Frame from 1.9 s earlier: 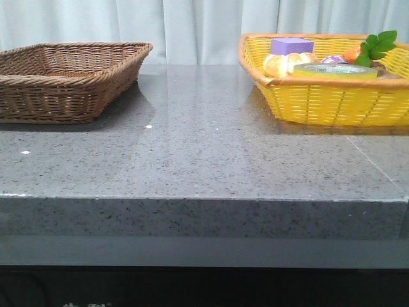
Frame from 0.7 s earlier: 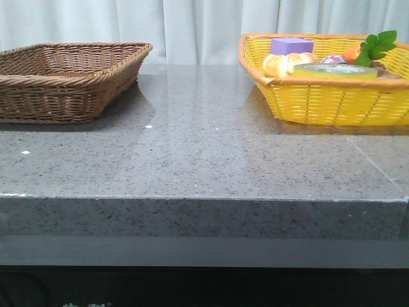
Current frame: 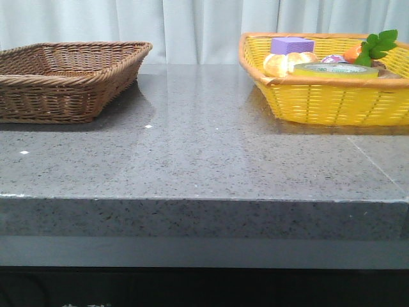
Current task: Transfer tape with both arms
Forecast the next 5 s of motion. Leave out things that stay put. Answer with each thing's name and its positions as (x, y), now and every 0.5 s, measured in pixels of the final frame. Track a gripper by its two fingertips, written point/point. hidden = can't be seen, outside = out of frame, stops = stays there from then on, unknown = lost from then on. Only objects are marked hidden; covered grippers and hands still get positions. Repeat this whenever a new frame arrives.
yellow tape roll: (336, 82) (336, 82) (336, 82) (336, 82) (336, 82) (338, 82) (345, 47) (282, 5) (190, 81) (172, 129) (172, 135)
right gripper: outside outside outside outside (356, 49)/(404, 54) (352, 74)/(387, 79) (366, 37)/(388, 41) outside (198, 81)/(222, 79) (197, 105)/(221, 94) outside

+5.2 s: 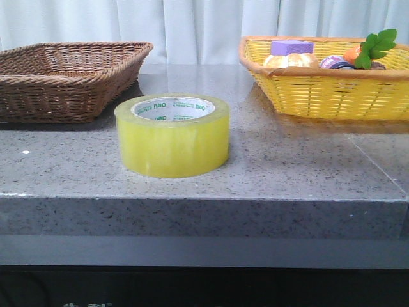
yellow tape roll: (172, 135) (172, 135) (172, 135) (172, 135) (172, 137) (173, 141) (170, 75) (93, 14) (66, 29) (52, 59) (44, 76)
left gripper: outside outside outside (114, 82)/(35, 96) (128, 97)/(67, 108) (152, 121)/(120, 129) (150, 56)/(123, 65) outside outside outside outside

